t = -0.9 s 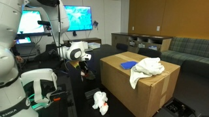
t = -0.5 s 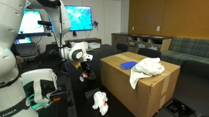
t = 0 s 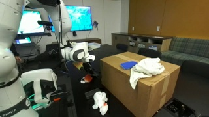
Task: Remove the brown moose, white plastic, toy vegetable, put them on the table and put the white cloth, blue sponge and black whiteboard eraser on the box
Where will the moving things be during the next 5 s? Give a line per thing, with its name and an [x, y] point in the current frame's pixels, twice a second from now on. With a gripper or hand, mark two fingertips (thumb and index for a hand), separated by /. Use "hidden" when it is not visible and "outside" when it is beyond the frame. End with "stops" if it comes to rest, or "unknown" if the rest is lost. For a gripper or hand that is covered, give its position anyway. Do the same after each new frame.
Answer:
black whiteboard eraser: [92, 94] [92, 94] [92, 94] [92, 94] [92, 94] [92, 94] [92, 91] [90, 83] [89, 74] [92, 59] [100, 49]
human hand on the right: [21, 59]/[20, 62] [18, 60]/[17, 62] [17, 60]/[16, 62] [16, 61]/[15, 63] outside outside outside outside outside [20, 61]/[19, 63] [20, 61]/[19, 63]
gripper: [92, 77]/[87, 73] [92, 80]/[88, 76] [94, 86]/[89, 81] [96, 93]/[91, 87] [94, 96]/[89, 89] [93, 96]/[88, 89] [92, 96]/[89, 91] [91, 93]/[88, 89] [87, 81]/[84, 77] [92, 63]/[89, 60] [100, 49]/[96, 47]

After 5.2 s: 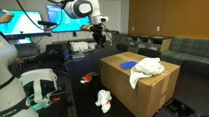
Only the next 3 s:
black whiteboard eraser: [103, 45] [112, 51] [117, 56] [119, 56] stops
human hand with controller on the left: [8, 14]/[12, 17] [17, 22]/[20, 24] [19, 22]/[21, 25] outside outside outside outside
gripper: [104, 48]/[100, 46] [112, 53]/[109, 53] [117, 58]/[114, 57] [120, 57]/[116, 56] [119, 51]/[112, 49] [107, 40]/[101, 37] [94, 29]/[88, 27]

